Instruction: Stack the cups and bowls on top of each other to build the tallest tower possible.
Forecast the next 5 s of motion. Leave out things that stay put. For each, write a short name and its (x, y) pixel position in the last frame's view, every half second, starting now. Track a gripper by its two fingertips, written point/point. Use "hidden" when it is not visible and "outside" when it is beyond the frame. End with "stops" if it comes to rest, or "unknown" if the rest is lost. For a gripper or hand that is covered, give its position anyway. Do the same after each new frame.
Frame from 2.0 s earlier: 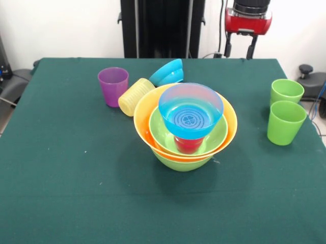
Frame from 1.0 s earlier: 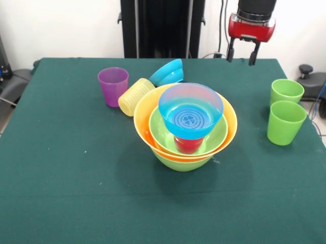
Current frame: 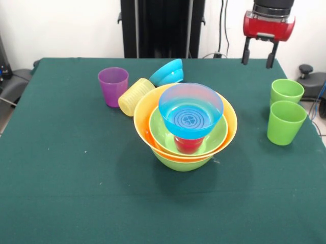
gripper: (266, 69)/(248, 65) (278, 69)/(259, 65) (274, 79)/(257, 75) (267, 87)/(251, 83) (266, 88)/(250, 85) (271, 85)/(254, 82) (280, 83)/(262, 79) (278, 86)/(261, 82) (275, 89)/(258, 85) stops

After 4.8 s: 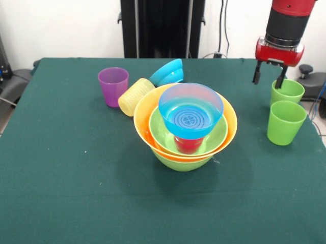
green plastic cup: (285, 98) (285, 98) (285, 98) (285, 98) (285, 98) (285, 97) (283, 97) (284, 95) (290, 85) (294, 68) (291, 51)
gripper: (275, 89)/(258, 85) (279, 86)/(262, 82) (279, 85)/(262, 81) (279, 88)/(262, 84) (277, 92)/(260, 89) (273, 95)/(257, 91) (264, 94)/(264, 94) (268, 93)/(268, 93) (275, 84)/(275, 84) (281, 64)/(281, 64) (274, 45)/(274, 45)

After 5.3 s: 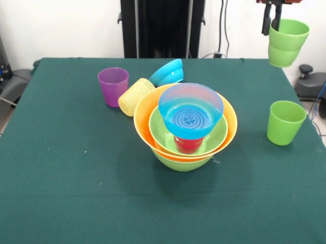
green plastic cup: (287, 42) (290, 34) (286, 30) (273, 32) (255, 33) (240, 36) (229, 37) (213, 42) (210, 56) (215, 75) (212, 72)
gripper: (271, 37)/(271, 37) (271, 28)/(271, 28) (269, 25)/(269, 25) (259, 26)/(259, 26) (241, 28)/(241, 28) (221, 28)/(221, 28) (211, 31)/(211, 31) (195, 35)/(195, 35) (190, 50)/(190, 50) (195, 71)/(195, 71) (195, 70)/(195, 70)

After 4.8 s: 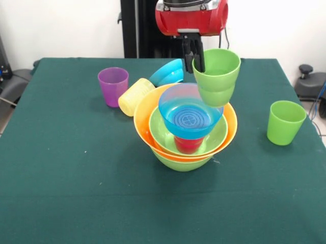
green plastic cup: (216, 76) (208, 67) (202, 64) (199, 67) (195, 73) (196, 81) (199, 86) (199, 87) (203, 87) stops
gripper: (197, 73)/(197, 73) (190, 65)/(190, 65) (183, 61)/(183, 61) (180, 65)/(180, 65) (174, 70)/(174, 70) (176, 79)/(176, 79) (179, 83)/(179, 83) (179, 84)/(179, 84) (183, 84)/(183, 84) stops

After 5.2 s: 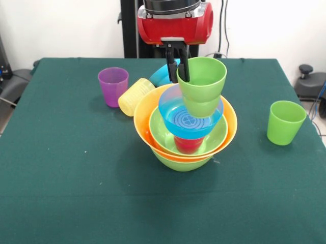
green plastic cup: (202, 86) (200, 86) (199, 87) (193, 90) (183, 92) (178, 92) (177, 92) (178, 91) (180, 90) (183, 88) (183, 87)
gripper: (181, 83)/(181, 83) (180, 83)/(180, 83) (178, 84)/(178, 84) (173, 86)/(173, 86) (162, 89)/(162, 89) (157, 88)/(157, 88) (158, 88)/(158, 88) (159, 88)/(159, 88) (161, 87)/(161, 87) (165, 85)/(165, 85) (165, 85)/(165, 85)

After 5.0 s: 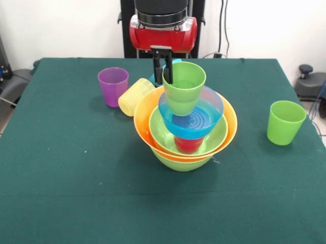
green plastic cup: (183, 87) (186, 88) (196, 92) (195, 96) stops
gripper: (165, 85)/(165, 85) (167, 85)/(167, 85) (179, 88)/(179, 88) (192, 90)/(170, 88) (190, 87)/(168, 85) (182, 70)/(158, 68) (173, 56)/(150, 53) (177, 50)/(155, 47) (200, 48)/(179, 46) (235, 52)/(213, 51) (257, 52)/(236, 51)

